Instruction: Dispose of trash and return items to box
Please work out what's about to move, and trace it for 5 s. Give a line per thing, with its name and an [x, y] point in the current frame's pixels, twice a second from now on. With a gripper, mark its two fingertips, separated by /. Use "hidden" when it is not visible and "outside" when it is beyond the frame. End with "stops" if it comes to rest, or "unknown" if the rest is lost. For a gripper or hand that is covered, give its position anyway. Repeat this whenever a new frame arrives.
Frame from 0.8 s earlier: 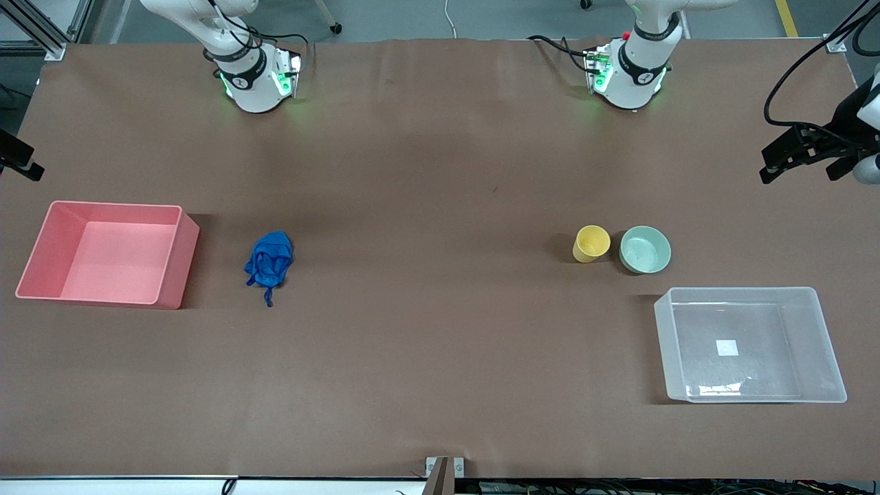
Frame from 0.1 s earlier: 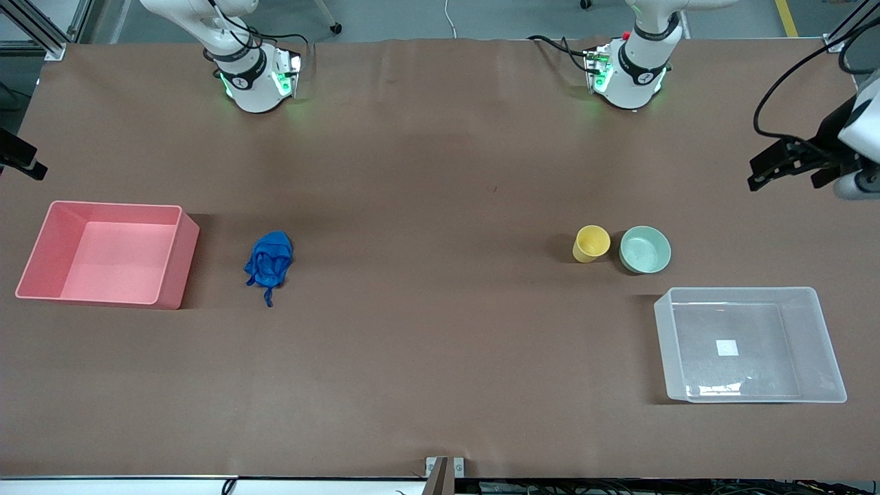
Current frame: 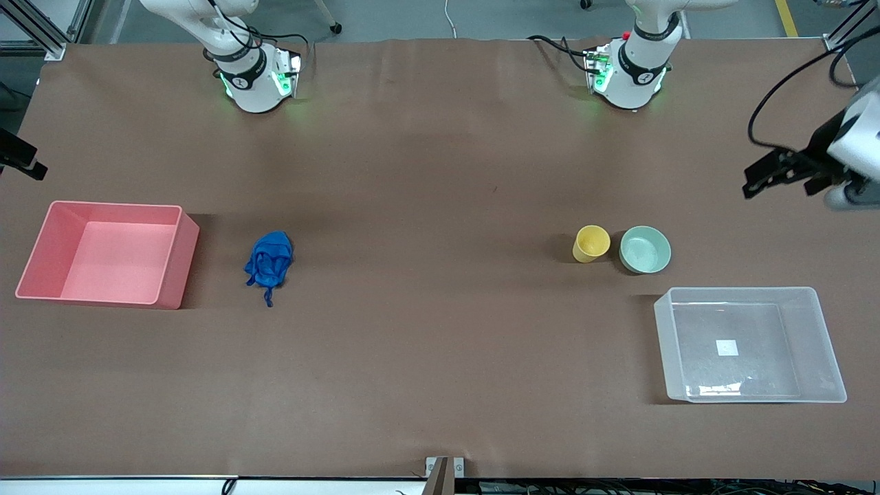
crumpled blue cloth: [270, 261] [270, 261] [270, 261] [270, 261] [272, 261] [276, 260] [209, 250] [90, 241] [117, 252] [132, 256] [133, 256]
green bowl: [645, 249] [645, 249] [645, 249] [645, 249] [637, 250] [658, 249] [703, 295] [718, 333] [712, 346] stops
robot's left gripper: [748, 194]/[804, 191] [697, 242]/[741, 239] [667, 261]/[703, 257] [645, 258]/[674, 257] [652, 255]/[656, 255] [679, 253]/[680, 253] [726, 298]/[728, 298] [739, 338]/[741, 338] [729, 349]/[734, 349] [746, 340]/[779, 342] [655, 270]/[696, 275]
robot's right gripper: outside/[42, 174] outside/[54, 176] [158, 232]/[205, 234] [236, 261]/[273, 260] [261, 264]/[287, 263] [273, 263]/[277, 263] [208, 252]/[213, 253] [75, 245]/[81, 246] [110, 254]/[115, 254] [125, 257]/[135, 257] [79, 256]/[118, 260]

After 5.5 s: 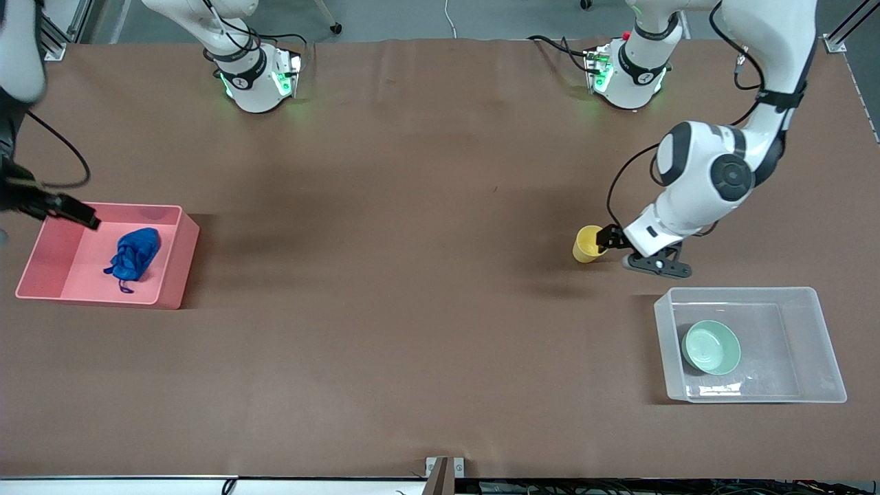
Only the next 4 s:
yellow cup: [591, 243] [591, 243] [589, 245] [630, 277] [673, 310] [716, 343] [718, 347] stops
robot's left gripper: [601, 250]/[638, 258] [587, 245]/[611, 251] [601, 251]/[603, 251] [669, 279]/[671, 280] [749, 333]/[751, 333] [733, 349]/[738, 349] [749, 353]/[785, 354] [779, 281]/[833, 281] [816, 212]/[879, 213]
robot's right gripper: [49, 216]/[96, 225] outside/[42, 171] outside/[54, 175] outside/[54, 166] stops

